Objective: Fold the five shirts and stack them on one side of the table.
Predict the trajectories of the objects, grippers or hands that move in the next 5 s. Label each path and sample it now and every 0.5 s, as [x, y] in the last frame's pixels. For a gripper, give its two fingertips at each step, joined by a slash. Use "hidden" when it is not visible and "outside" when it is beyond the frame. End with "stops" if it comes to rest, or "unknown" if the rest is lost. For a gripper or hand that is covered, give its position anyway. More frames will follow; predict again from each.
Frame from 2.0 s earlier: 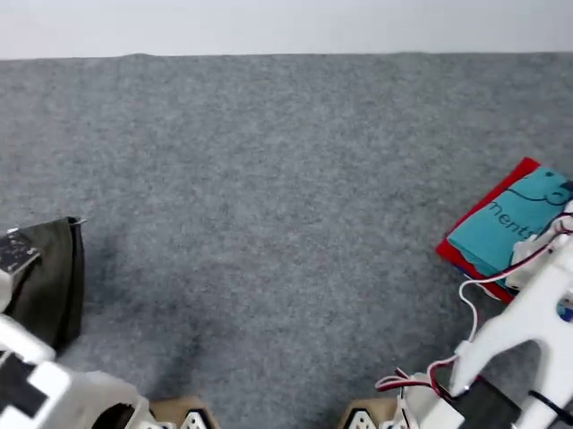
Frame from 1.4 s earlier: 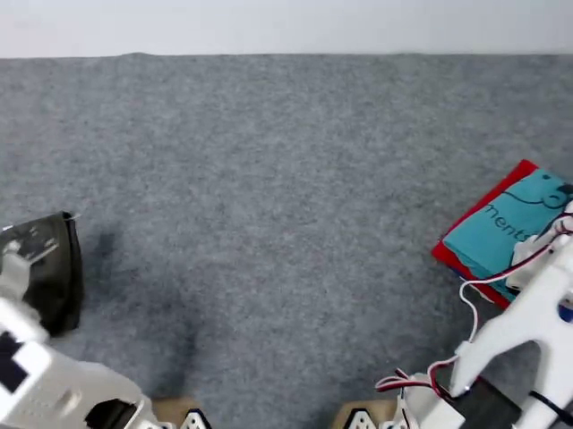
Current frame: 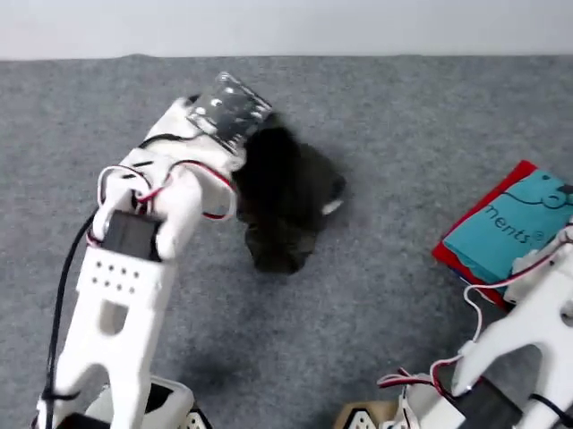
dark olive green T-shirt: [278, 189] [244, 204] [237, 207] [237, 207] [237, 207] [227, 204] [186, 207] [180, 211] [176, 213] [177, 214] [180, 205]
left gripper: [193, 116]/[217, 132] [92, 198]/[118, 203] [154, 237]/[180, 249] [199, 257]/[219, 269] [213, 266]/[219, 270] [184, 233]/[191, 236] [79, 172]/[87, 174] [65, 185]/[73, 187] [61, 191]/[69, 193] [73, 186]/[81, 189] [72, 167]/[80, 170]
right gripper: [516, 289]/[525, 293] [432, 239]/[452, 239] [397, 219]/[418, 217] [393, 221]/[414, 219] [393, 222]/[415, 220] [393, 220]/[414, 219] [390, 214]/[412, 212] [307, 185]/[327, 178] [246, 171]/[264, 162] [225, 179]/[238, 171] [235, 161]/[242, 158]

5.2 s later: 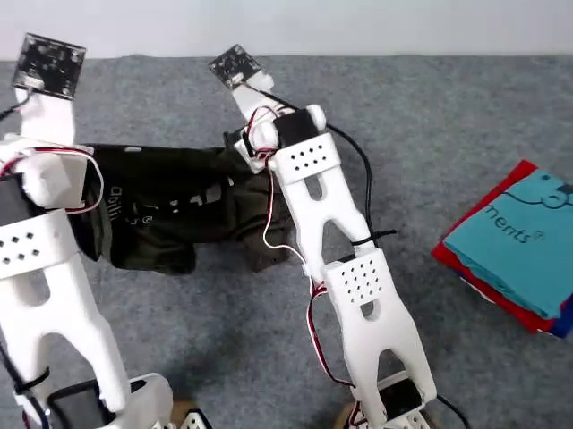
dark olive green T-shirt: [181, 199] [175, 207] [169, 215] [188, 225] [198, 227] [199, 227] [199, 227] [199, 227] [199, 227] [197, 226] [192, 225]
left gripper: [68, 156]/[76, 158] [49, 178]/[57, 181] [31, 200]/[39, 203] [30, 225]/[38, 227] [43, 240]/[51, 243] [47, 243]/[55, 246] [47, 243]/[55, 246] [47, 245]/[55, 247] [47, 245]/[56, 248] [46, 241]/[54, 244] [47, 225]/[55, 227]
right gripper: [240, 150]/[247, 147] [251, 155]/[259, 151] [263, 161]/[270, 156] [258, 177]/[275, 172] [232, 225]/[251, 215] [227, 252]/[246, 241] [228, 269]/[247, 257] [228, 270]/[244, 260] [232, 270]/[243, 264] [233, 252]/[240, 248] [236, 220]/[242, 216]

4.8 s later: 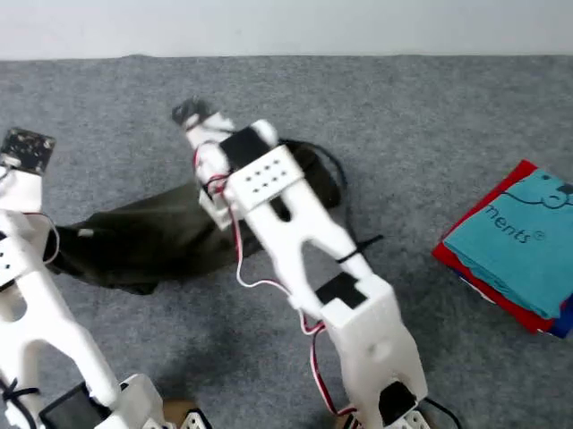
dark olive green T-shirt: [195, 224] [186, 225] [178, 225] [180, 223] [220, 212] [259, 201] [291, 195] [292, 208] [293, 222] [292, 233] [284, 228]
left gripper: [43, 236]/[51, 239] [52, 207]/[60, 210] [45, 197]/[53, 200] [37, 184]/[45, 186] [27, 156]/[36, 158] [17, 128]/[26, 130] [11, 110]/[20, 112] [22, 135]/[30, 137] [33, 159]/[41, 162] [52, 176]/[60, 179] [99, 149]/[106, 152]
right gripper: [230, 225]/[236, 222] [245, 212]/[252, 208] [251, 192]/[258, 188] [275, 170]/[283, 167] [370, 141]/[380, 139] [465, 112]/[477, 112] [539, 90]/[552, 90] [529, 94]/[540, 93] [518, 99]/[529, 96] [492, 97]/[501, 93] [414, 70]/[421, 67]

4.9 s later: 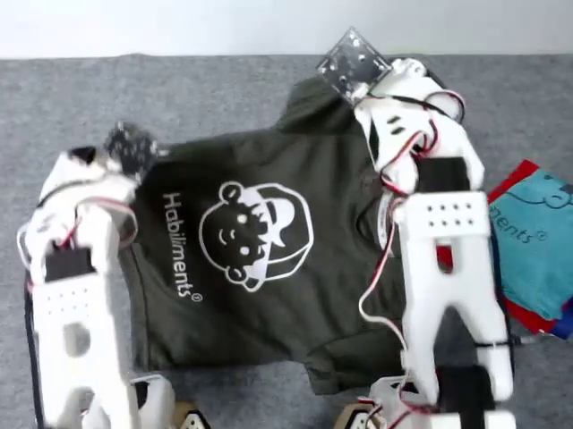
dark olive green T-shirt: [286, 237] [273, 195] [269, 173] [269, 205] [266, 226] [264, 236] [263, 240] [263, 243] stops
left gripper: [97, 163]/[104, 166] [108, 93]/[116, 97] [120, 77]/[127, 80] [128, 142]/[134, 146] [133, 199]/[138, 203] [130, 231]/[136, 237] [121, 231]/[128, 242] [111, 231]/[120, 247] [119, 234]/[125, 252] [131, 247]/[136, 257] [134, 256]/[139, 262]
right gripper: [419, 77]/[426, 73] [394, 44]/[401, 40] [375, 20]/[382, 16] [362, 90]/[368, 85] [354, 156]/[362, 148] [351, 205]/[362, 194] [350, 232]/[362, 219] [348, 259]/[361, 245] [328, 255]/[343, 242] [312, 225]/[327, 216] [302, 207]/[318, 199]

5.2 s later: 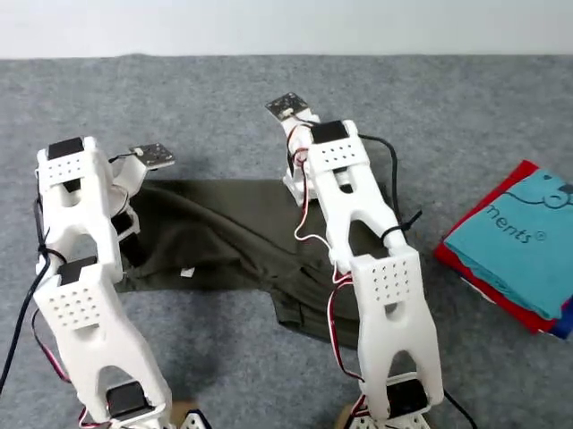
left gripper: [133, 258]/[138, 265] [107, 263]/[112, 273] [114, 223]/[122, 240] [129, 258]/[134, 271] [120, 255]/[125, 266] [153, 244]/[159, 257] [212, 243]/[217, 258] [271, 242]/[275, 258] [302, 265]/[303, 281] [325, 294]/[324, 310] [324, 284]/[323, 297]
right gripper: [300, 202]/[315, 195] [311, 197]/[326, 190] [311, 197]/[326, 190] [314, 196]/[329, 190] [314, 196]/[330, 189] [341, 194]/[357, 189] [386, 192]/[405, 188] [431, 190]/[452, 188] [451, 210]/[473, 211] [465, 236]/[486, 239] [467, 241]/[489, 245]

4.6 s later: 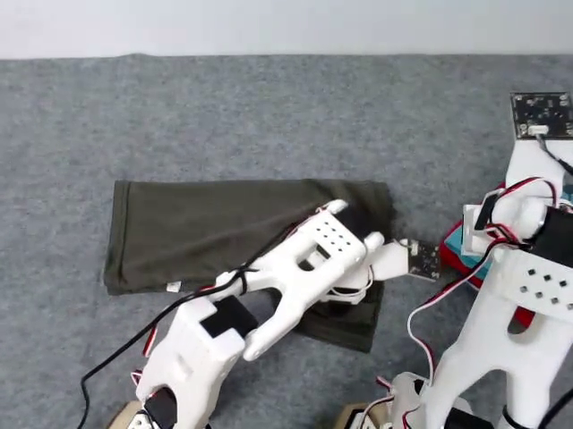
left gripper: [329, 300]/[329, 315] [323, 281]/[322, 292] [312, 258]/[312, 267] [297, 234]/[301, 241] [290, 219]/[295, 227] [316, 235]/[320, 246] [317, 224]/[319, 231] [308, 229]/[310, 238] [303, 223]/[305, 232] [300, 222]/[303, 233] [300, 226]/[302, 235]

